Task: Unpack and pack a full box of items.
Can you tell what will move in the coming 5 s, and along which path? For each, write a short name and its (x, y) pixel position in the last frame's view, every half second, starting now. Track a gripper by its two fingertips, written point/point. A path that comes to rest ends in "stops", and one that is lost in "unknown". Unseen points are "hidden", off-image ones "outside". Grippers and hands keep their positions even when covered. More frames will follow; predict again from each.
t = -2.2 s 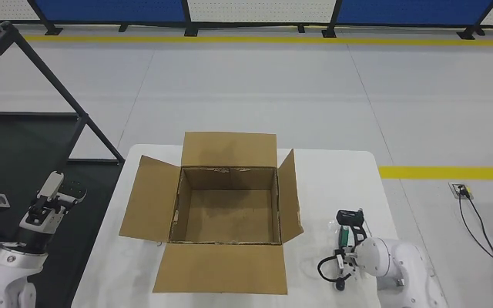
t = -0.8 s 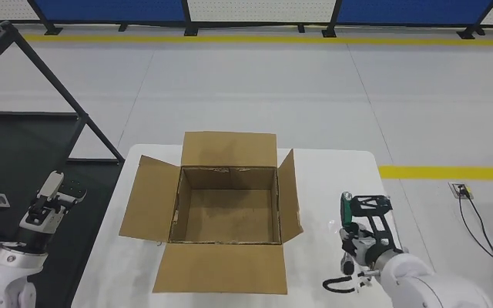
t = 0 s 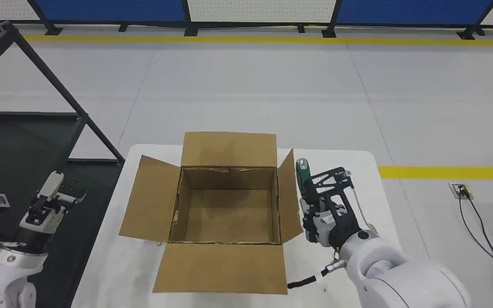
green-handled ratchet wrench: (307, 200) (297, 159) (205, 178) (215, 191) (220, 199) hidden hidden hidden (237, 219) stops
robot's right gripper: (303, 200)/(305, 199) (291, 159)/(293, 158) (212, 180)/(213, 179) (210, 187)/(211, 186) (224, 197)/(225, 196) (238, 213)/(239, 212) (237, 220)/(238, 219) (230, 223)/(242, 212) (221, 215)/(231, 205) (203, 203)/(213, 189) (185, 190)/(196, 172)

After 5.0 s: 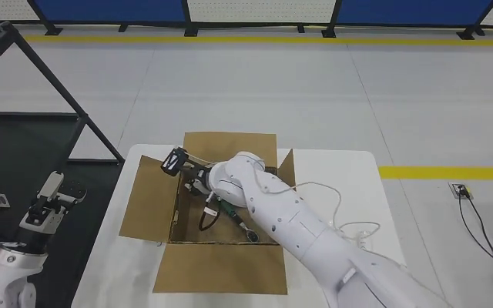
small white bottle: (365, 253) (365, 253) (365, 253) hidden (365, 253) (365, 253) (365, 253) (365, 253) (365, 253) (362, 252) (361, 235)
robot's right gripper: (185, 190)/(196, 172) (192, 195)/(211, 170) (188, 213)/(222, 167) (258, 159)/(315, 132) (346, 188)/(396, 195) (352, 223)/(393, 234) (353, 239)/(403, 245) (349, 247)/(390, 251) (355, 252)/(382, 254) (354, 254)/(374, 255) (355, 238)/(367, 238)

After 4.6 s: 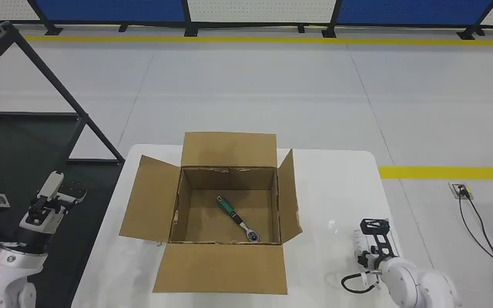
small white bottle: (361, 252) (360, 230) (287, 209) (257, 211) (226, 214) hidden hidden hidden hidden hidden hidden
robot's right gripper: (356, 254)/(370, 254) (352, 231)/(365, 230) (276, 213)/(291, 204) (228, 223)/(243, 211) (228, 224)/(243, 213) (199, 203)/(211, 193) (225, 204)/(236, 197) (232, 209)/(242, 202) (239, 215)/(250, 209) (236, 215)/(250, 207) (221, 213)/(247, 197)

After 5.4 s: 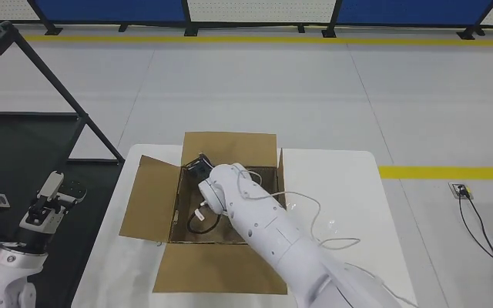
robot's left gripper: (76, 183)/(56, 174) (76, 183)/(56, 174) (76, 183)/(56, 174) (77, 183)/(62, 173) (99, 187)/(102, 187) (104, 192)/(111, 188) (121, 200)/(129, 202) (117, 203)/(125, 201) (136, 202)/(145, 209) (154, 202)/(164, 213) (195, 204)/(212, 215)
robot's right gripper: (203, 206)/(233, 186) (187, 199)/(227, 178) (185, 201)/(234, 179) (174, 195)/(228, 174) (291, 166)/(299, 169) (289, 171)/(294, 176) (266, 181)/(268, 187) (294, 173)/(301, 186) (251, 189)/(264, 195) (231, 194)/(248, 200) (226, 196)/(247, 204)

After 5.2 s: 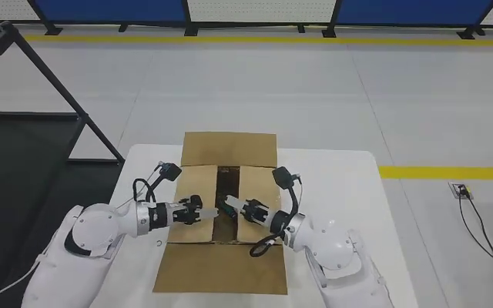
robot's left gripper: (199, 203)/(218, 212) (199, 206)/(219, 213) (198, 202)/(217, 208) (183, 183)/(197, 193) (175, 186)/(188, 197) (170, 169)/(179, 162) (165, 154)/(174, 136) (163, 154)/(175, 135) (171, 149)/(182, 129) (181, 146)/(190, 129) (182, 142)/(188, 132)
robot's right gripper: (225, 199)/(248, 208) (225, 204)/(252, 212) (223, 203)/(251, 209) (219, 250)/(235, 233) (234, 268)/(243, 241) outside/(253, 288) outside outside outside/(280, 303) outside/(273, 296) (268, 306)/(265, 287)

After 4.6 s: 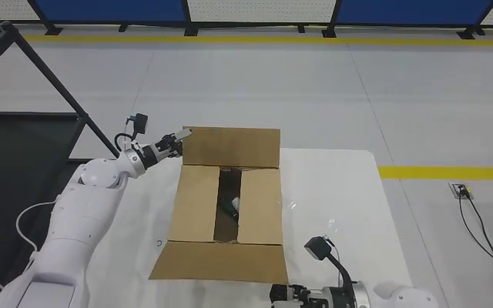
cardboard box: (226, 209) (228, 206) (226, 223) (226, 223) (226, 223) (226, 210) stops
robot's left gripper: (182, 145)/(190, 129) (181, 142)/(187, 135) (189, 152)/(193, 153) (193, 164)/(198, 171) (201, 175)/(208, 181) (200, 175)/(205, 180) (195, 176)/(198, 179) (191, 174)/(194, 177) (192, 187)/(192, 187) (191, 189)/(191, 184) (192, 189)/(192, 182)
robot's right gripper: outside/(272, 295) (266, 299)/(262, 281) (254, 252)/(257, 237) (291, 287)/(298, 275) outside/(274, 297) (237, 231)/(247, 223) (251, 191)/(264, 197) (258, 186)/(268, 196) (262, 185)/(269, 196) (264, 188)/(271, 198) (284, 206)/(280, 207)

